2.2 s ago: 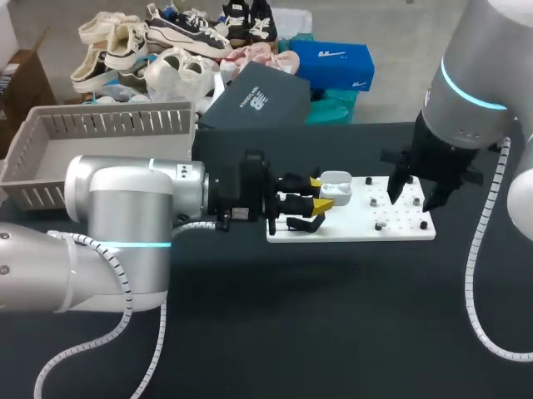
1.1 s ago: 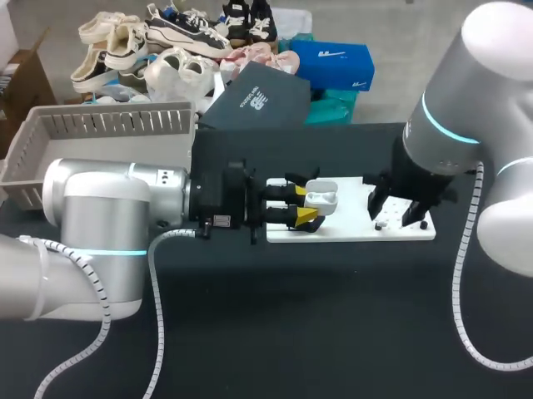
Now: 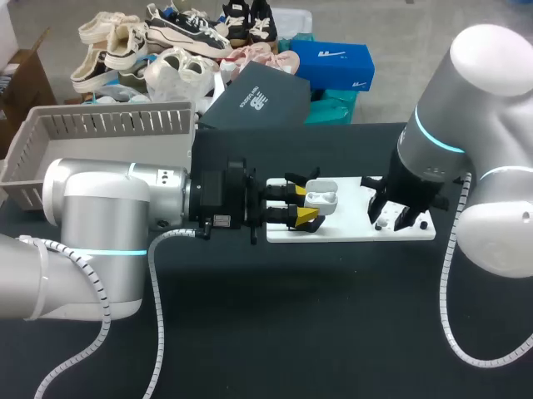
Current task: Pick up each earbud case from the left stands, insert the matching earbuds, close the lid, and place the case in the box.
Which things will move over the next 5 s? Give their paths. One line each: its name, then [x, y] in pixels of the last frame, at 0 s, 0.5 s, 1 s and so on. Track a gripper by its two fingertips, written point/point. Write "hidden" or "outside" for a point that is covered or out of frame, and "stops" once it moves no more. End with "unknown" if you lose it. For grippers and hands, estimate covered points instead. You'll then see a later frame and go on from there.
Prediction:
white earbud: [382, 222] [382, 222] [383, 222] [383, 221] [387, 218] [400, 204] [394, 190] [353, 193] [328, 191] [324, 190] [320, 190]
robot's right gripper: [377, 221]/[396, 227] [375, 223]/[393, 228] [377, 223]/[390, 228] [379, 224]/[386, 227] [383, 220]/[391, 222] [401, 203]/[409, 206] [394, 187]/[404, 190] [344, 195]/[354, 195] [321, 189]/[331, 188] [323, 186]/[332, 185] [317, 186]/[326, 185]

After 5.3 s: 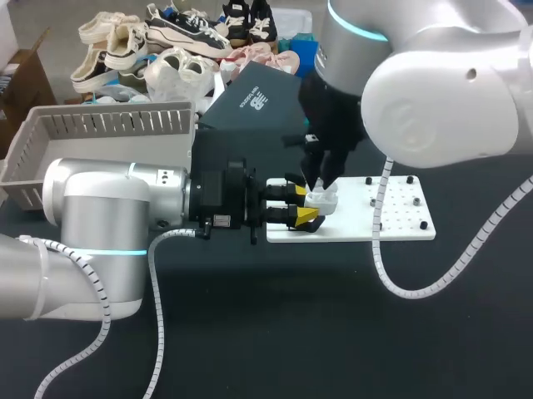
robot's right gripper: [314, 187]/[323, 186] [315, 189]/[323, 188] [313, 190]/[321, 189] [312, 193]/[321, 192] [313, 194]/[322, 192] [310, 196]/[329, 194] [309, 186]/[340, 183] [323, 166]/[377, 178] [330, 178]/[383, 190] [337, 184]/[391, 193] [343, 178]/[397, 190]

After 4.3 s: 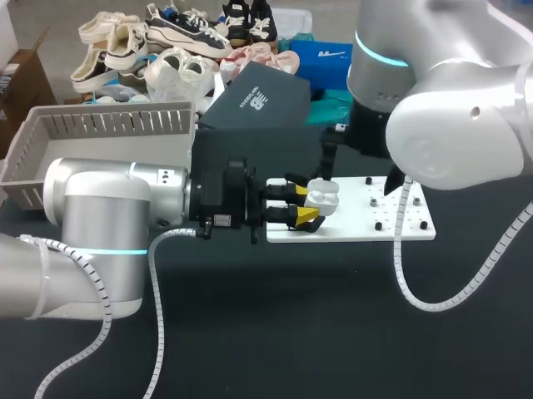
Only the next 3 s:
white earbud case: [321, 198] [321, 202] [312, 194] [262, 174] [180, 159] [144, 146] [138, 144]
robot's left gripper: [316, 199]/[317, 211] [316, 199]/[317, 211] [307, 191]/[309, 203] [256, 172]/[260, 183] [173, 159]/[179, 167] [136, 149]/[143, 155] [130, 149]/[140, 152]
robot's right gripper: [333, 183]/[387, 192] [341, 188]/[396, 198] [358, 172]/[412, 181] [383, 189]/[433, 193] stops

